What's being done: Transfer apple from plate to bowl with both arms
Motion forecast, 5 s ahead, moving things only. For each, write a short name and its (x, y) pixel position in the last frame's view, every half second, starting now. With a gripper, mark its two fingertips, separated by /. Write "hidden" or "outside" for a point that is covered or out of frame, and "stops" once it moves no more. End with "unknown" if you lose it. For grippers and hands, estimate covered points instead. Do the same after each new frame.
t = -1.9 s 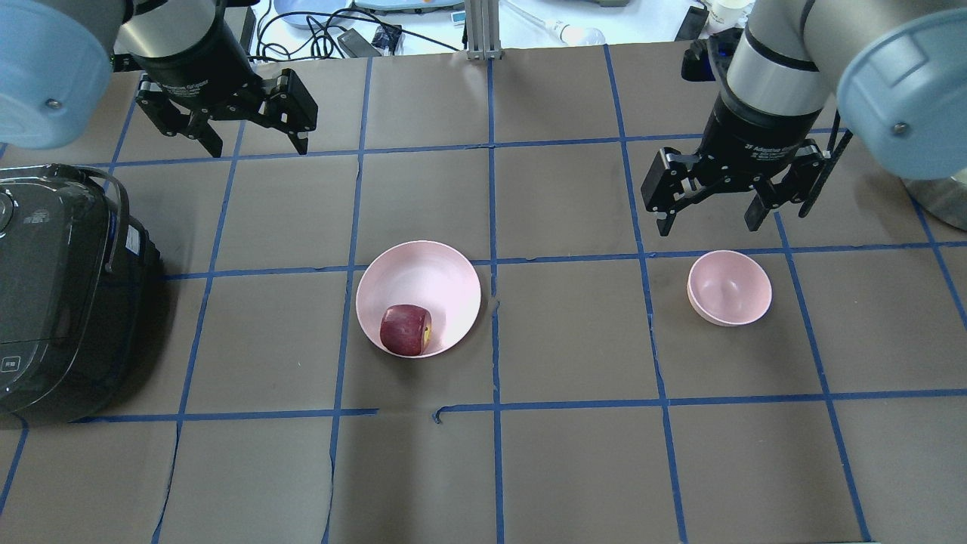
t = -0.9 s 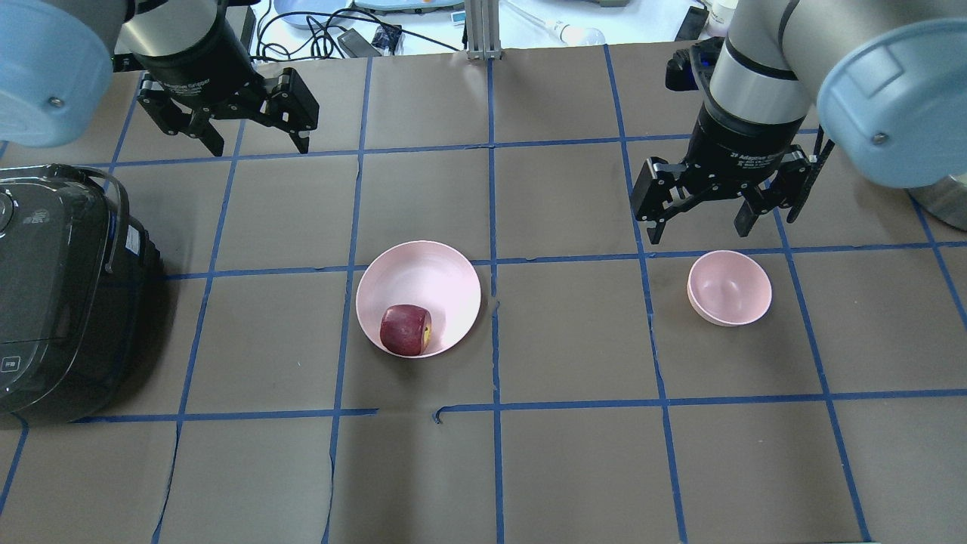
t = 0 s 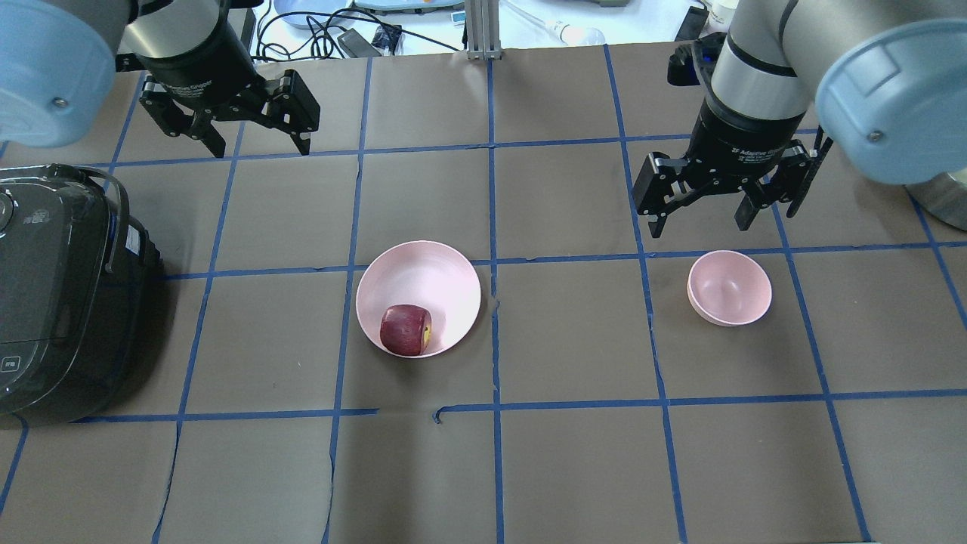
robot's left gripper: (226, 152)/(304, 148) (226, 153)/(304, 149) (226, 153)/(304, 150) (227, 152)/(305, 149) (229, 152)/(307, 149) (242, 164)/(319, 158) (310, 247)/(382, 243) (352, 317)/(417, 315) (368, 316)/(427, 320) (375, 312)/(430, 319) (377, 318)/(432, 324)
robot's right gripper: (657, 231)/(736, 225) (656, 230)/(734, 225) (655, 230)/(734, 224) (667, 214)/(748, 205) (672, 216)/(753, 207) (674, 206)/(755, 197) (689, 202)/(770, 195) (724, 201)/(802, 202) (729, 232)/(793, 234) (721, 278)/(777, 280) (736, 301)/(768, 302)

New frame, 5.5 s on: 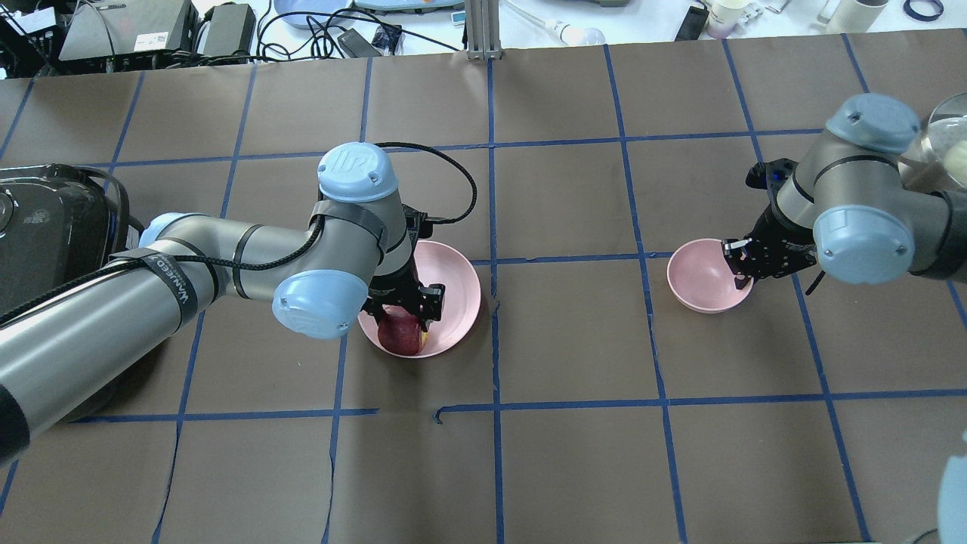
red apple: (402, 329) (391, 281) (387, 238) (405, 224) (433, 232) (456, 237) (496, 244) (550, 253) (564, 267) (579, 280) (586, 292)
small pink bowl: (709, 275) (645, 286) (592, 297) stops
robot's left gripper: (384, 321)/(424, 326) (378, 288)/(419, 293) (364, 228)/(410, 232) (380, 217)/(428, 216) (411, 230)/(459, 227) (426, 234)/(474, 230) (472, 239)/(519, 234) (527, 250)/(571, 241) (557, 262)/(599, 251) (561, 282)/(601, 271) (558, 295)/(599, 283)
robot's right gripper: (739, 283)/(743, 283) (682, 273)/(685, 274) (618, 310)/(621, 311) (605, 316)/(608, 317) (613, 303)/(620, 305) (619, 248)/(669, 261) (669, 209)/(728, 219) (706, 195)/(767, 205) (725, 185)/(787, 199) (732, 178)/(795, 192) (737, 176)/(801, 190)

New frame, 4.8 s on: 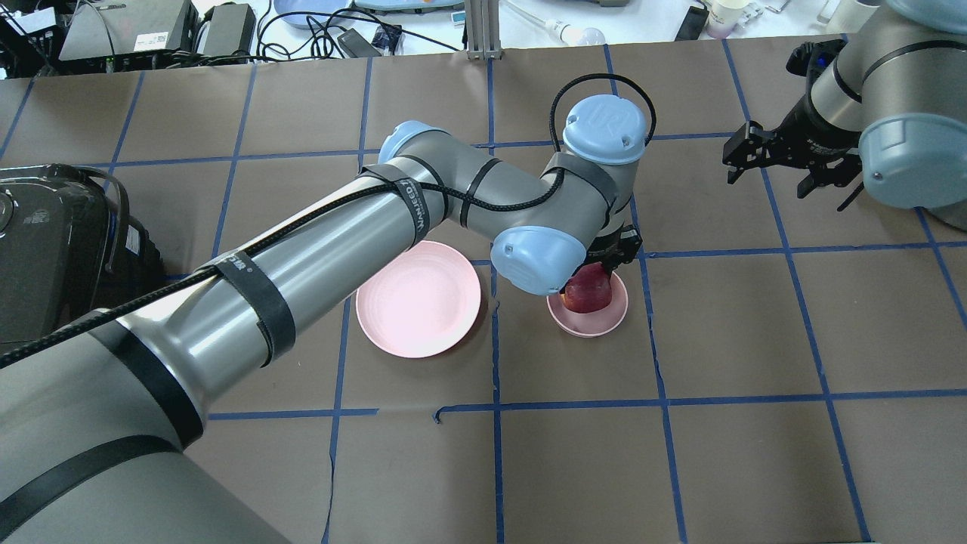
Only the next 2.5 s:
robot's left gripper: (562, 287)/(602, 276) (549, 291)/(604, 276) (516, 253)/(575, 239) (415, 194)/(486, 187) (273, 190)/(357, 185) (217, 203)/(302, 197)
robot's right gripper: (734, 177)/(797, 191) (745, 175)/(810, 188) (766, 176)/(837, 188) (754, 161)/(831, 174) (658, 189)/(737, 193) (645, 198)/(724, 199)

